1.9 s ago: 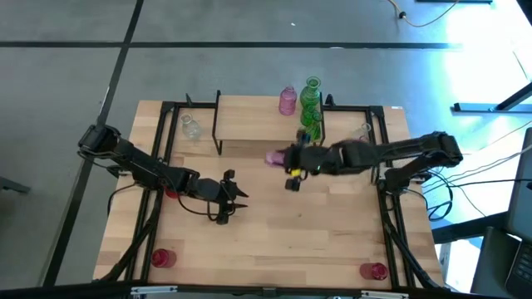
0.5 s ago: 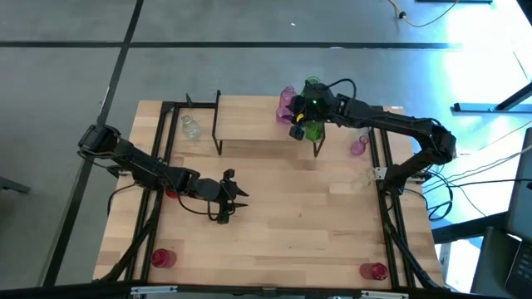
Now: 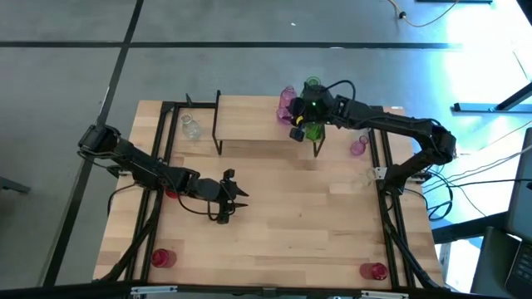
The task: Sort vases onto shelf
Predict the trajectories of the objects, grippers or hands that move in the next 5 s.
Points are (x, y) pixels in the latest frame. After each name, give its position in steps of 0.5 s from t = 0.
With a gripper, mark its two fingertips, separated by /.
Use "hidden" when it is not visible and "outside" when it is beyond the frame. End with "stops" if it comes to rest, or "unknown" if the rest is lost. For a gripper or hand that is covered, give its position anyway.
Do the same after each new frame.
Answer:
robot's right gripper: (284, 115)/(286, 110) (285, 116)/(289, 106) (281, 119)/(285, 108) (287, 125)/(290, 114) (289, 120)/(293, 109) (286, 127)/(289, 116) (312, 152)/(317, 140) (352, 142)/(362, 134) (355, 141)/(364, 135) (356, 143)/(363, 139) (357, 145)/(362, 141)

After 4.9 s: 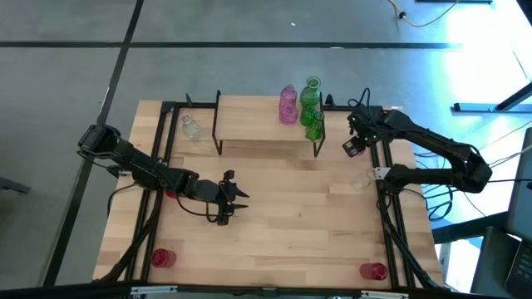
small round purple vase: (359, 146) (359, 146) (354, 151) (337, 167) (320, 181) hidden hidden hidden hidden hidden hidden
robot's right gripper: (356, 145)/(362, 141) (360, 143)/(360, 142) (357, 144)/(357, 144) (346, 167)/(346, 167) (319, 175)/(319, 175) (296, 152)/(296, 152) (297, 126)/(297, 126) (295, 125)/(295, 125) (295, 126)/(295, 125) (295, 129)/(294, 121) (296, 127)/(295, 118)

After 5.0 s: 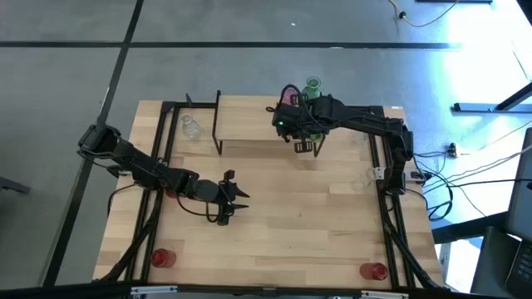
robot's left gripper: (250, 198)/(249, 206) (250, 198)/(249, 206) (252, 197)/(251, 206) (217, 190)/(219, 198) (181, 178)/(187, 183) (171, 184)/(177, 189) (173, 186)/(178, 191) (176, 185)/(176, 186) (197, 175)/(198, 175) (232, 141)/(232, 142) (251, 108)/(251, 109)
robot's right gripper: (296, 127)/(295, 118) (293, 122)/(294, 113) (296, 171)/(294, 162) (309, 189)/(307, 180) (301, 198)/(299, 190) stops

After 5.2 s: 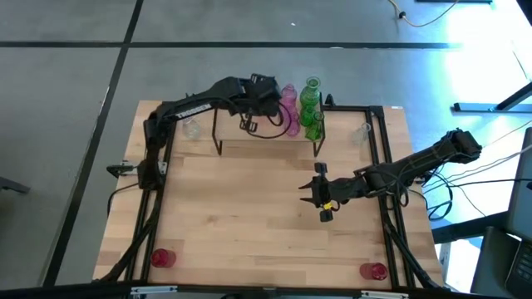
robot's left gripper: (260, 103)/(260, 104) (262, 98)/(262, 99) (265, 99)/(265, 101) (268, 96)/(267, 102) (271, 91)/(270, 98) (224, 91)/(226, 97) (195, 122)/(197, 128) (209, 186)/(210, 192) (183, 256)/(187, 260) (162, 271)/(167, 275) (154, 263)/(159, 266)

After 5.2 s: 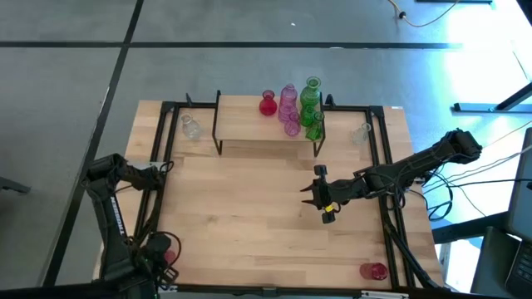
cylindrical red vase: (164, 258) (164, 258) (180, 251) (217, 226) (248, 168) (260, 125) (266, 116) (269, 114) (269, 113) (269, 114) (266, 117)
robot's left gripper: (153, 260)/(158, 263) (157, 258)/(162, 261) (172, 251)/(172, 252) (207, 222)/(207, 223) (241, 161)/(241, 162) (253, 119)/(253, 120) (258, 114)/(258, 116) (261, 110)/(262, 112) (263, 107)/(264, 113) (270, 104)/(272, 110) (253, 107)/(255, 114)
robot's right gripper: (302, 200)/(301, 192) (302, 200)/(301, 192) (301, 200)/(300, 192) (308, 218)/(307, 209) (316, 228)/(315, 219) (314, 224)/(314, 215) stops

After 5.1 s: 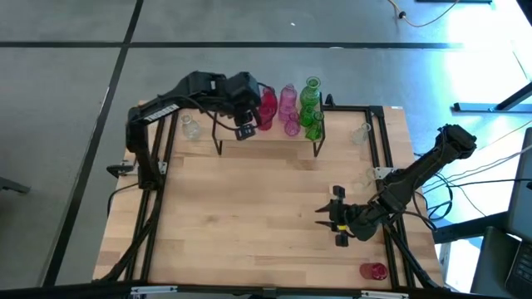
robot's left gripper: (250, 110)/(252, 116) (254, 120)/(256, 125) (263, 118)/(265, 124) (268, 125)/(271, 131) (277, 178)/(277, 185) (267, 228)/(266, 235) (264, 239)/(263, 246) stops
robot's right gripper: (316, 221)/(316, 213) (316, 221)/(316, 213) (316, 220)/(316, 212) (316, 220)/(316, 212) (314, 225)/(313, 216) (325, 252)/(323, 242) (359, 286)/(359, 277) (381, 288)/(384, 280) (378, 282)/(382, 274) (379, 278)/(383, 270) (379, 272)/(380, 270)

